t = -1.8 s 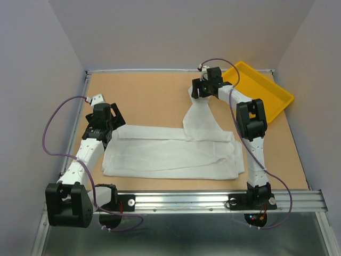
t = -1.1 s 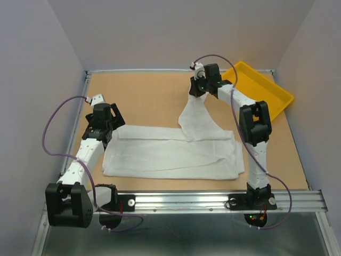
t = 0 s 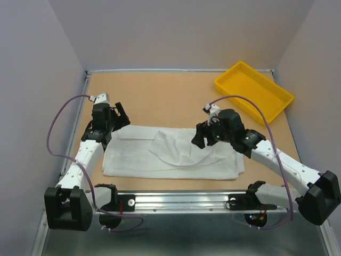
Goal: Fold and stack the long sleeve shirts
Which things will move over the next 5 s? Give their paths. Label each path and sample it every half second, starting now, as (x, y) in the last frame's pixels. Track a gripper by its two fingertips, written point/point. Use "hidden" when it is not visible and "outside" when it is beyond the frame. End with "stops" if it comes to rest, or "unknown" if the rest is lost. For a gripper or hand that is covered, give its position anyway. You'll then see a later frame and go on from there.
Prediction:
white long sleeve shirt: (173, 153) (173, 153) (171, 143) (170, 139) stops
robot's left gripper: (113, 123)/(127, 117) (124, 133)/(136, 126) (120, 123)/(131, 115) (128, 107)/(141, 102) (139, 130)/(151, 128) (142, 133)/(151, 131) (147, 134)/(149, 134) (145, 129)/(145, 129) (139, 143)/(139, 143) (134, 149)/(134, 149) (138, 156)/(138, 156)
robot's right gripper: (192, 140)/(202, 135) (224, 135)/(232, 139) (217, 130)/(222, 132) (213, 119)/(222, 123) (215, 122)/(225, 124) (214, 126)/(225, 128) (214, 126)/(225, 129) (215, 126)/(225, 128) (209, 115)/(219, 117) (197, 125)/(205, 127) (198, 129)/(207, 130)

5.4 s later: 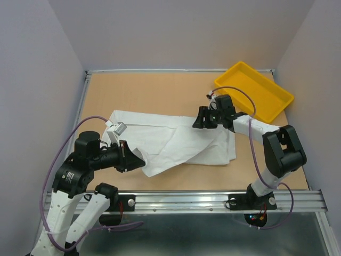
robot's left gripper: (145, 162)/(145, 162) (147, 164)/(147, 164) (149, 150)/(149, 150) (139, 123)/(139, 123) (124, 121)/(125, 120) (109, 122)/(118, 115) (116, 133)/(124, 128) (120, 130)/(125, 128) (124, 130)/(124, 130) (113, 113)/(113, 113) (113, 124)/(113, 124)
robot's right gripper: (192, 126)/(199, 126) (176, 134)/(182, 133) (179, 129)/(188, 126) (191, 123)/(202, 120) (190, 129)/(201, 124) (191, 134)/(201, 130) (193, 138)/(203, 133) (193, 139)/(203, 134) (193, 139)/(203, 134) (194, 137)/(205, 133) (192, 142)/(202, 138)

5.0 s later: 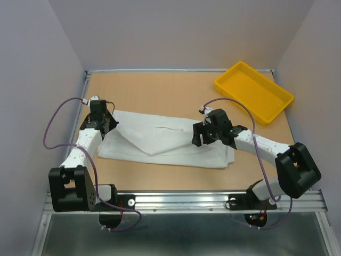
robot's left gripper: (113, 124)/(113, 124) (113, 125)/(113, 125) (114, 126)/(114, 126) (115, 125)/(115, 125) (112, 110)/(112, 110) (108, 112)/(108, 112) (103, 123)/(103, 123) (103, 130)/(103, 130) (98, 131)/(110, 123) (107, 129)/(117, 123) (119, 127)/(128, 121)
robot's right gripper: (192, 142)/(202, 138) (183, 129)/(192, 125) (181, 139)/(190, 134) (178, 137)/(184, 132) (182, 138)/(182, 137) (183, 126)/(183, 126) (181, 125)/(181, 125) (184, 129)/(188, 126) (189, 134)/(197, 129) (191, 129)/(200, 126) (179, 129)/(186, 129)

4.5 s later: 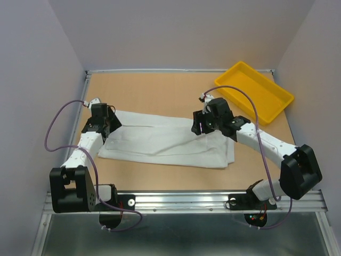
robot's left gripper: (107, 129)/(117, 123) (118, 126)/(127, 121) (121, 138)/(128, 132) (120, 121)/(128, 115) (123, 124)/(131, 118) (124, 105)/(135, 102) (128, 121)/(137, 119) (123, 129)/(132, 126) (135, 153)/(145, 146) (131, 140)/(137, 137) (134, 143)/(140, 141)
robot's right gripper: (191, 130)/(200, 127) (180, 127)/(186, 127) (195, 134)/(199, 137) (202, 123)/(208, 126) (211, 123)/(217, 127) (210, 127)/(217, 129) (210, 148)/(216, 150) (199, 115)/(206, 115) (189, 95)/(198, 94) (195, 111)/(199, 111) (193, 112)/(196, 112)

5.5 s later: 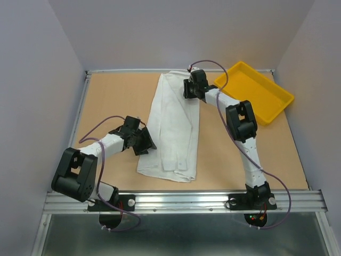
white long sleeve shirt: (172, 128) (172, 128) (172, 128) (174, 122) (177, 121) (178, 121) (178, 121) (178, 124) (178, 124) (177, 108) (177, 103)
robot's left gripper: (148, 152)/(156, 147) (142, 149)/(152, 143) (142, 159)/(149, 156) (144, 158)/(153, 153) (142, 161)/(152, 155) (148, 164)/(157, 159) (151, 165)/(157, 162) (154, 168)/(154, 168) (154, 163)/(154, 163) (155, 124)/(155, 124) (154, 103)/(154, 103)
robot's right gripper: (185, 94)/(190, 93) (191, 97)/(201, 96) (190, 143)/(195, 142) (193, 130)/(197, 130) (201, 138)/(211, 139) (204, 156)/(213, 158) (199, 158)/(205, 160) (202, 166)/(202, 166) (203, 159)/(203, 159) (200, 124)/(200, 124) (198, 102)/(198, 102)

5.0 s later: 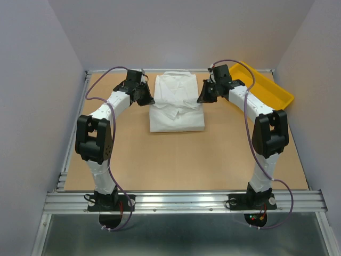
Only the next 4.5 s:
white long sleeve shirt: (177, 102) (177, 102) (177, 102) (177, 102) (177, 102) (177, 102) (177, 102) (177, 102) (177, 102) (177, 117)
robot's left gripper: (154, 102)/(154, 102) (157, 101)/(157, 101) (154, 98)/(160, 96) (145, 78)/(157, 74) (160, 111)/(167, 109) (159, 116)/(166, 114) (155, 117)/(164, 114) (148, 122)/(157, 118) (150, 126)/(154, 124) (150, 141)/(152, 140)
robot's right gripper: (198, 102)/(198, 102) (198, 109)/(198, 109) (197, 102)/(200, 102) (196, 86)/(206, 87) (194, 108)/(201, 107) (190, 105)/(195, 104) (191, 91)/(198, 90) (198, 116)/(207, 117) (198, 124)/(202, 125) (200, 143)/(201, 143)

